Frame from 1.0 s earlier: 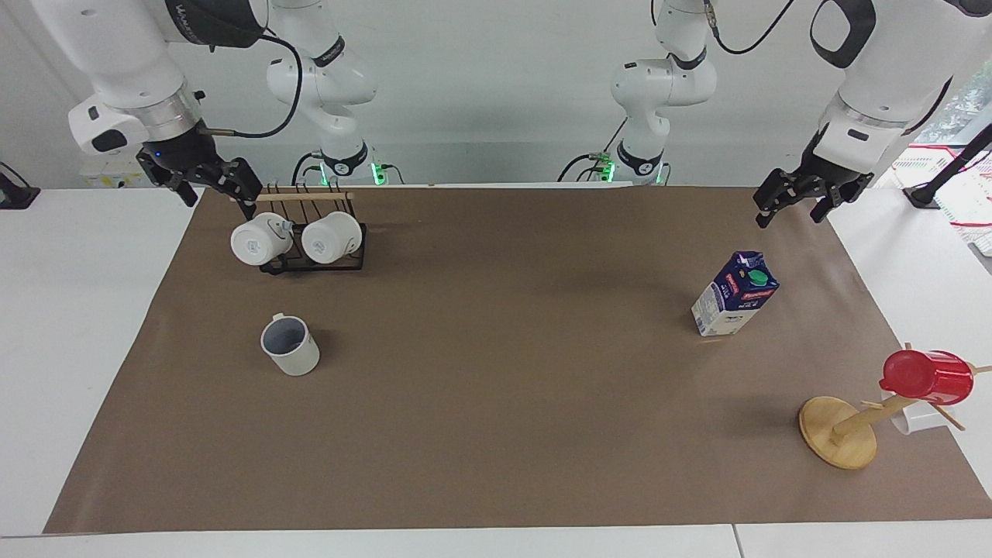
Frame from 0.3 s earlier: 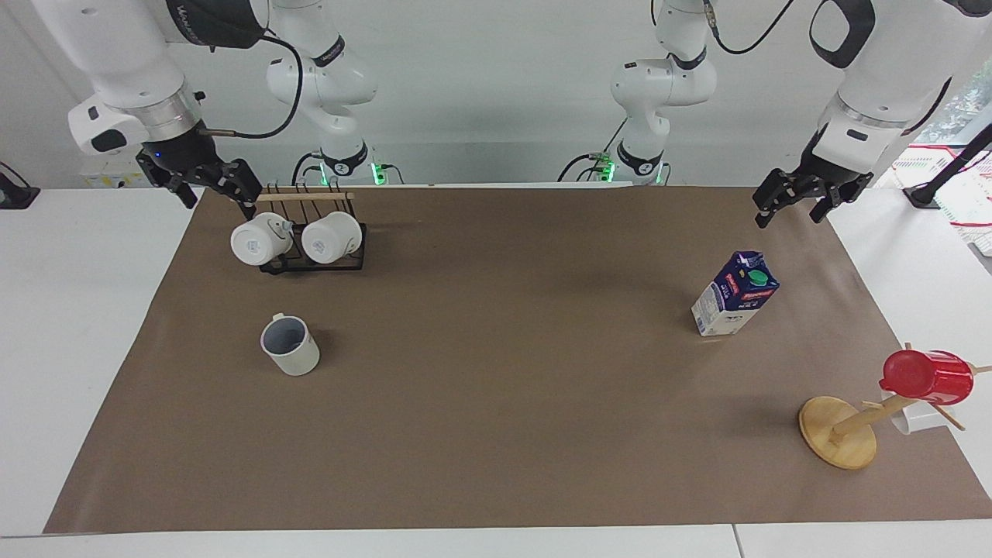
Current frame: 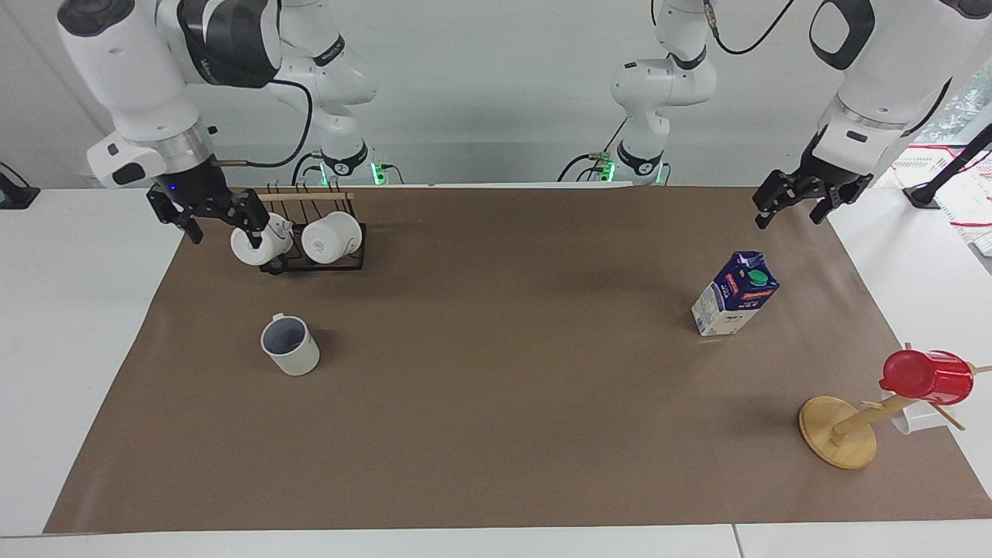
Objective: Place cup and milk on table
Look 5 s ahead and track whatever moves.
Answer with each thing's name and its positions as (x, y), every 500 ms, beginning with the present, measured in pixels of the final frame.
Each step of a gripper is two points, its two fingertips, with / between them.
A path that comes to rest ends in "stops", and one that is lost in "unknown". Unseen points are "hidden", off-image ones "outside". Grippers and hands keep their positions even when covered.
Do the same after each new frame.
white mug with dark interior: (290, 344) (290, 344) (290, 344) (298, 344) (351, 337) (421, 329) (457, 326) (470, 325) stops
blue and white milk carton: (735, 295) (735, 295) (735, 295) (735, 295) (735, 295) (735, 292) (737, 283) (666, 288) (576, 311) (536, 318) (527, 321)
robot's left gripper: (764, 225)/(814, 220) (759, 239)/(810, 235) (741, 267)/(787, 263) (737, 279)/(781, 274) (735, 280)/(774, 276) (753, 278)/(773, 277) (767, 252)/(789, 252) (672, 262)/(694, 261) (570, 289)/(591, 287) (529, 297)/(549, 295) (518, 300)/(538, 297)
robot's right gripper: (201, 239)/(256, 244) (206, 325)/(257, 320) (240, 350)/(284, 343) (271, 353)/(276, 352) (329, 345)/(331, 344) (422, 325)/(424, 325) (451, 330)/(453, 329) (439, 332)/(457, 328) (334, 314)/(387, 314) (232, 260)/(288, 270) (197, 205)/(251, 216)

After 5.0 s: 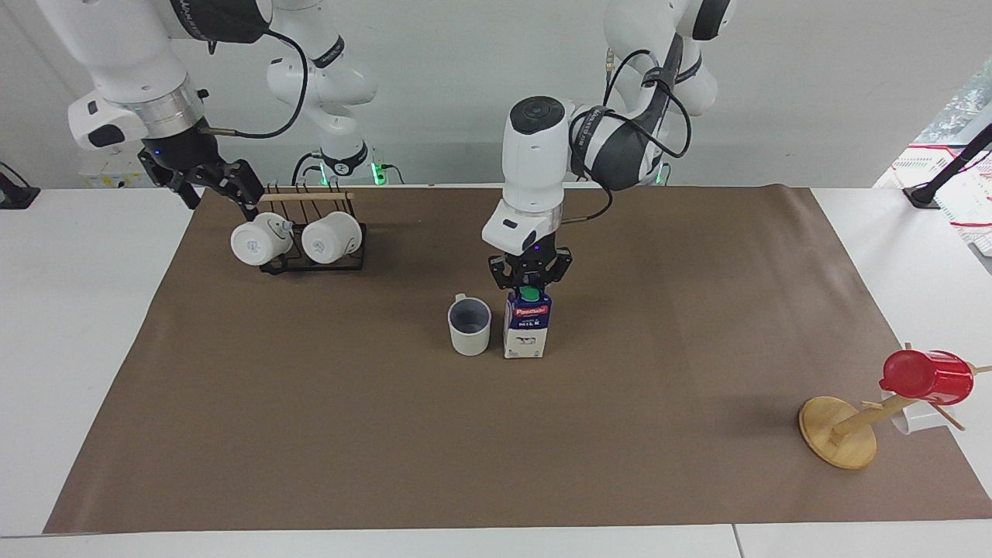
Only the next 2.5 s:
robot's left gripper: (518, 300)/(538, 297) (518, 298)/(539, 295) (510, 290)/(558, 283) (606, 272)/(653, 262) (707, 252)/(758, 247) (769, 218)/(823, 215)

